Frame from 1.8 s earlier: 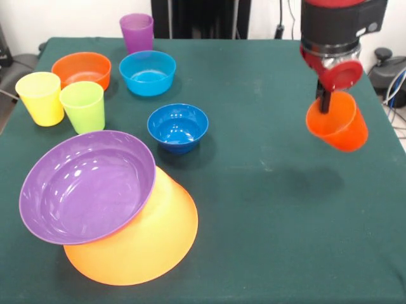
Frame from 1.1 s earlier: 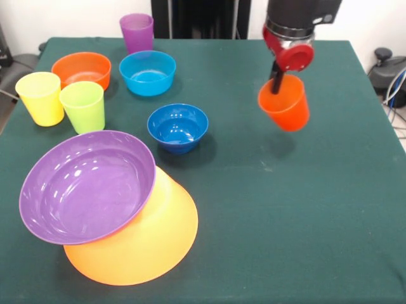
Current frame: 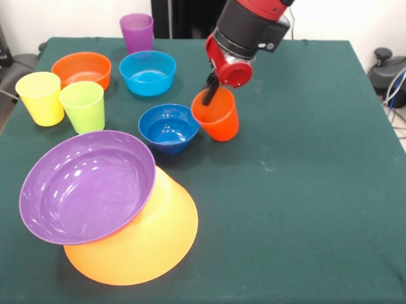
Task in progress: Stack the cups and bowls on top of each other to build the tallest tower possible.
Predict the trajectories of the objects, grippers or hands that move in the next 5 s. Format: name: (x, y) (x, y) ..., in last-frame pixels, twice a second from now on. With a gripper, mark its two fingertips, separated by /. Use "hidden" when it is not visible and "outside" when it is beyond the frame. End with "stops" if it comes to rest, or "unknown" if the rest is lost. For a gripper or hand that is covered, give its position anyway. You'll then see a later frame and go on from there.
orange cup: (216, 114) (206, 106) (212, 105) (223, 112) (221, 129) (217, 132) (225, 129) stops
gripper: (204, 103)/(204, 103) (192, 93)/(192, 93) (196, 89)/(196, 89) (209, 97)/(209, 97) (208, 115)/(208, 115) (208, 127)/(204, 115) (210, 128)/(206, 115) (217, 113)/(213, 101) (232, 83)/(228, 72) (173, 73)/(174, 62) (63, 69)/(73, 58)

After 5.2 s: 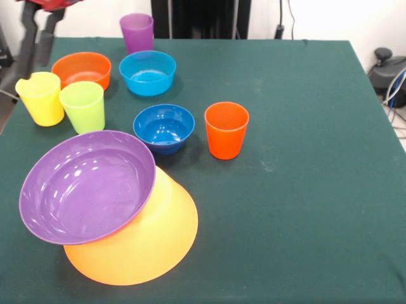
gripper: (28, 72)/(42, 62) (13, 106)/(27, 94) (54, 176)/(62, 158) (70, 200)/(76, 180) (65, 174)/(73, 156) (74, 130)/(84, 117) (101, 130)/(109, 116) (114, 137)/(121, 123) (105, 136)/(113, 122) (104, 137)/(112, 122) (96, 146)/(106, 132)

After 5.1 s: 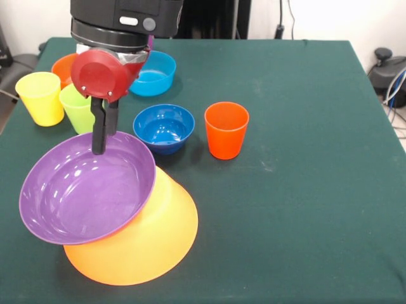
large purple bowl: (88, 187) (88, 187) (88, 187) (90, 186) (101, 175) (110, 167) stops
gripper: (96, 147)/(106, 133) (99, 156)/(108, 141) (94, 161)/(104, 148) (93, 168)/(103, 155) (122, 166)/(130, 152) (134, 167)/(140, 154) (134, 168)/(141, 154) (135, 168)/(141, 155) (120, 173)/(128, 160) (107, 167)/(116, 152) (146, 142)/(151, 128)

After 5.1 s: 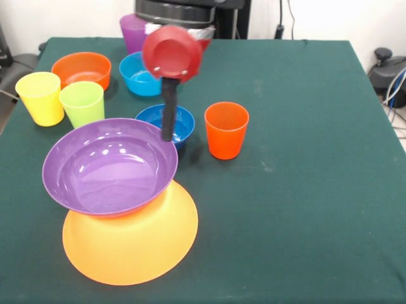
orange cup: (226, 129) (226, 129) (226, 129) (226, 129) (226, 129) (226, 129) (226, 129) (222, 129) (227, 129) (226, 123) (219, 84)
gripper: (164, 137)/(167, 124) (202, 137)/(202, 124) (229, 148)/(228, 134) (252, 144)/(248, 130) (263, 136)/(258, 123) (240, 130)/(239, 116) (220, 129)/(220, 116) (203, 142)/(204, 130) (215, 152)/(214, 140) (223, 143)/(223, 143) (228, 105)/(228, 105)

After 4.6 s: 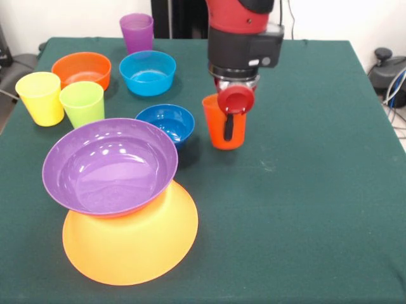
orange cup: (225, 120) (216, 68) (191, 28) (112, 54) (57, 96) (76, 134) (90, 148) (93, 139) (96, 139) (105, 149) (114, 153)
gripper: (225, 140)/(225, 140) (229, 96)/(229, 96) (206, 48)/(206, 48) (106, 65)/(106, 65) (44, 116)/(44, 116) (70, 160)/(70, 160) (84, 176)/(84, 176) (90, 166)/(90, 166) (87, 161)/(87, 161) (98, 174)/(98, 174) (110, 177)/(110, 177)

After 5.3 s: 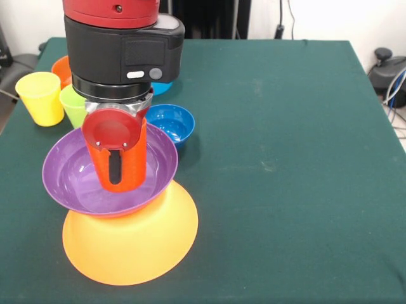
orange cup: (117, 153) (115, 151) (117, 155) (124, 167) (121, 167) (125, 168) (121, 158) (118, 151) (114, 143) (113, 143) (110, 146)
large purple bowl: (110, 167) (110, 167) (110, 167) (110, 167) (110, 167) (110, 167) (110, 167) (109, 166) (107, 163) (106, 161) (105, 160)
gripper: (113, 177)/(113, 177) (110, 176)/(110, 176) (111, 178)/(112, 172) (113, 187)/(116, 167) (112, 187)/(116, 167) (113, 186)/(116, 168) (117, 177)/(117, 177) (112, 168)/(112, 168) (109, 160)/(109, 160) (111, 163)/(112, 158) (116, 174)/(121, 155)

